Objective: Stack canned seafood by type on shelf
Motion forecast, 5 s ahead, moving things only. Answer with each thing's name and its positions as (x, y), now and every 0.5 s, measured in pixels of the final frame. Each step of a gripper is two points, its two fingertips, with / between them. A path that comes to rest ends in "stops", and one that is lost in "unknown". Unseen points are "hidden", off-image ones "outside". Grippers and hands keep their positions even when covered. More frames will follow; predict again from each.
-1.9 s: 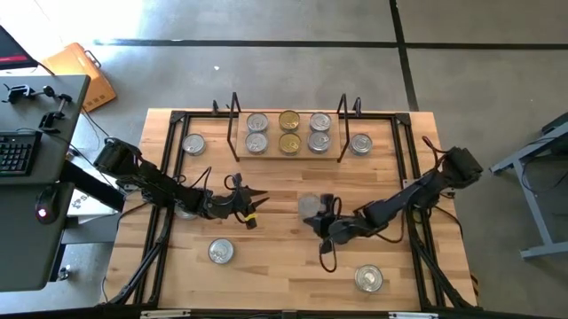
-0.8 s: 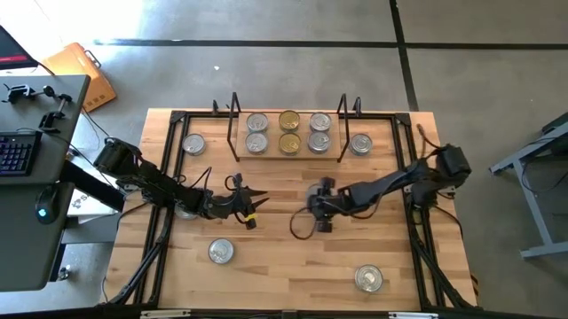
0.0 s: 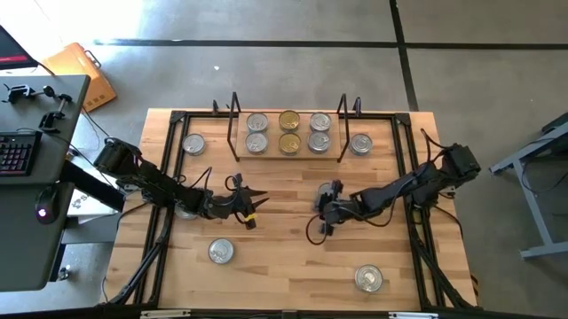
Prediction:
silver seafood can: (328, 195) (329, 195) (305, 210) (305, 209) (304, 207) (299, 202) (293, 198) (291, 197) (287, 205) (283, 212) (284, 211)
robot's left gripper: (267, 194)/(269, 198) (267, 194)/(269, 198) (267, 194)/(268, 198) (267, 193)/(268, 198) (267, 193)/(268, 198) (267, 193)/(268, 198) (267, 194)/(268, 199) (273, 205)/(273, 210) (276, 198)/(276, 202) (265, 204)/(265, 209) (274, 206)/(275, 211)
robot's right gripper: (313, 209)/(315, 204) (322, 192)/(323, 190) (304, 200)/(304, 200) (304, 231)/(303, 223) (304, 218)/(304, 214) (300, 210)/(300, 210) (290, 206)/(290, 206) (302, 186)/(303, 180) (301, 206)/(301, 201) (301, 210)/(302, 205) (293, 227)/(289, 218)

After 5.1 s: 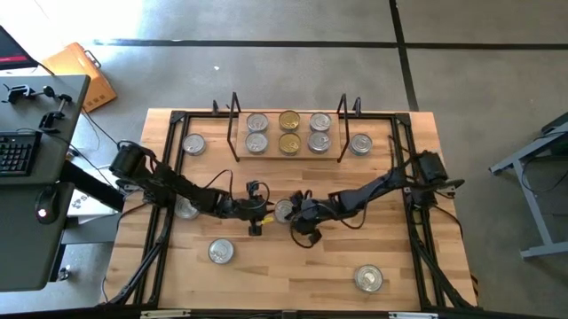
silver seafood can: (285, 211) (279, 210) (287, 205) (292, 215) (294, 218) (290, 222) (285, 222) (282, 214) (280, 208) stops
robot's right gripper: (291, 226)/(287, 218) (287, 222)/(287, 222) (289, 212)/(289, 212) (291, 214)/(291, 214) (306, 201)/(306, 196) (302, 227)/(301, 222) (300, 241)/(298, 235) (293, 233)/(288, 225) (288, 218)/(286, 209) (290, 228)/(287, 218) (293, 222)/(289, 209)

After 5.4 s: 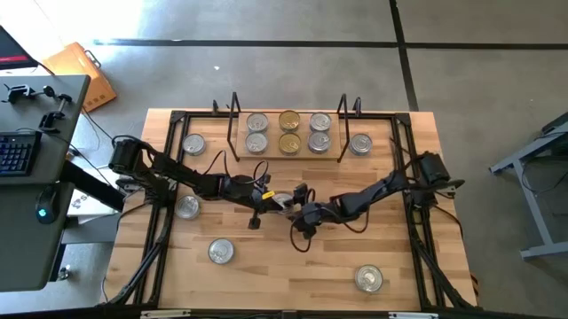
silver seafood can: (282, 204) (285, 204) (302, 163) (319, 121) stops
robot's left gripper: (283, 209)/(283, 209) (282, 205)/(282, 207) (269, 198)/(269, 200) (269, 200)/(269, 202) (269, 200)/(270, 202) (269, 200)/(270, 202) (270, 200)/(270, 202) (271, 204)/(271, 206) (271, 204)/(271, 206) (263, 212)/(263, 214) (233, 216)/(233, 218)
robot's right gripper: (288, 217)/(285, 203) (287, 212)/(286, 206) (301, 164)/(302, 157) (317, 125)/(318, 119) (318, 126)/(319, 119) (319, 130)/(320, 118) (302, 145)/(306, 132) (293, 230)/(291, 216) (345, 237)/(345, 233) (368, 266)/(368, 266) (318, 242)/(318, 242)

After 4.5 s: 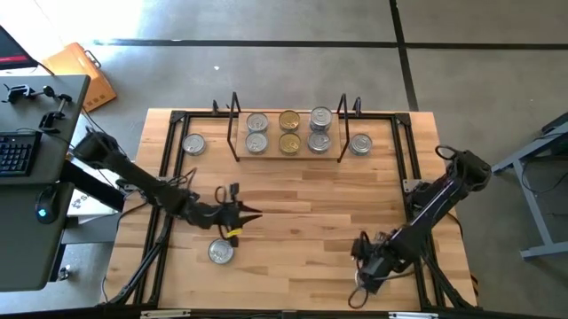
silver seafood can: (221, 252) (221, 252) (223, 252) (252, 215) (262, 203) (264, 205) stops
robot's left gripper: (263, 212)/(263, 214) (233, 216)/(233, 218) (221, 252)/(221, 252) (257, 223)/(257, 223) (265, 212)/(264, 218) (265, 210)/(265, 212) (265, 217)/(265, 217) (261, 212)/(261, 212) stops
robot's right gripper: (368, 266)/(368, 266) (318, 242)/(318, 242) (313, 207)/(313, 207) (313, 206)/(313, 206) (313, 204)/(313, 204) (312, 206)/(312, 206) (297, 212)/(297, 208) (291, 214)/(289, 200) (271, 214)/(267, 202) (269, 219)/(265, 206) (268, 220)/(264, 208)

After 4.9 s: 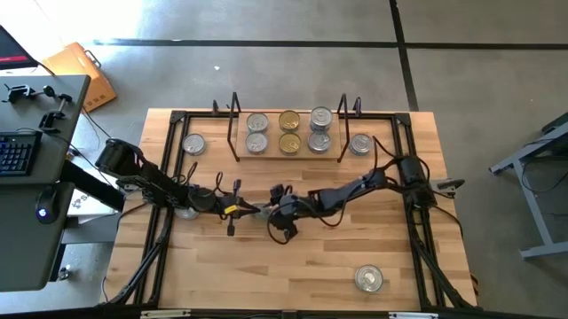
silver seafood can: (262, 212) (270, 198) (278, 182) (284, 151) (289, 120) stops
robot's right gripper: (268, 220)/(264, 207) (270, 215)/(269, 209) (288, 180)/(289, 174) (292, 124)/(292, 119) (295, 127)/(295, 119) (295, 128)/(295, 118) (286, 135)/(287, 123) (268, 197)/(269, 187) (288, 211)/(289, 202) (296, 215)/(296, 205) (331, 195)/(335, 186)

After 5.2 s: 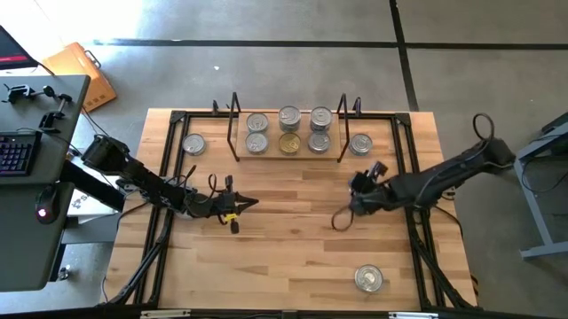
silver seafood can: (360, 144) (360, 144) (360, 144) (360, 149) (354, 180) (318, 216) (299, 241) (298, 240) (298, 239) (293, 234) (275, 212)
robot's left gripper: (259, 201)/(259, 201) (259, 200)/(259, 200) (259, 201)/(259, 201) (259, 202)/(259, 202) (259, 202)/(259, 202) (259, 202)/(259, 202) (259, 205)/(259, 205) (268, 234)/(268, 234) (296, 228)/(295, 229) (289, 226)/(289, 226) (268, 203)/(268, 203)
robot's right gripper: (349, 185)/(353, 177) (354, 160)/(358, 154) (357, 154)/(360, 148) (361, 158)/(361, 157) (352, 189)/(352, 189) (305, 216)/(305, 215) (267, 205)/(267, 204) (306, 247)/(306, 246) (305, 252)/(305, 252) stops

